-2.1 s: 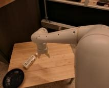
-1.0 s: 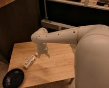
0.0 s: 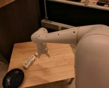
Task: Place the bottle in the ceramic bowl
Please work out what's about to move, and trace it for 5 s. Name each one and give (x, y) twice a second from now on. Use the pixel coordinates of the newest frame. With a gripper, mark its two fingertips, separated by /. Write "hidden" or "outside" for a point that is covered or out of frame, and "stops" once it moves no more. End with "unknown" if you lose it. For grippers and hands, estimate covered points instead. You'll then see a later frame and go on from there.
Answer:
robot's right gripper: (38, 57)/(49, 56) (39, 57)/(49, 52) (39, 57)/(46, 49) (40, 52)/(44, 43) (41, 51)/(43, 42) (40, 49)/(37, 41) (39, 49)/(35, 42) (38, 52)/(31, 46) (37, 52)/(29, 48) (37, 56)/(29, 52) (36, 59)/(28, 55)

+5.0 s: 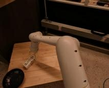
white-labeled plastic bottle: (30, 61) (30, 61) (30, 61) (30, 61) (29, 60) (24, 56) (18, 61) (16, 61) (13, 65) (11, 71) (10, 74)
robot's right gripper: (36, 59)/(28, 55) (34, 59)/(27, 55) (35, 60)/(27, 56) (35, 61)/(28, 57) (31, 58)/(30, 57) (26, 53)/(25, 52) (19, 56)/(18, 55) (19, 56)/(18, 56) (10, 62)/(9, 62) (10, 69)/(9, 68) (13, 71)/(7, 70)

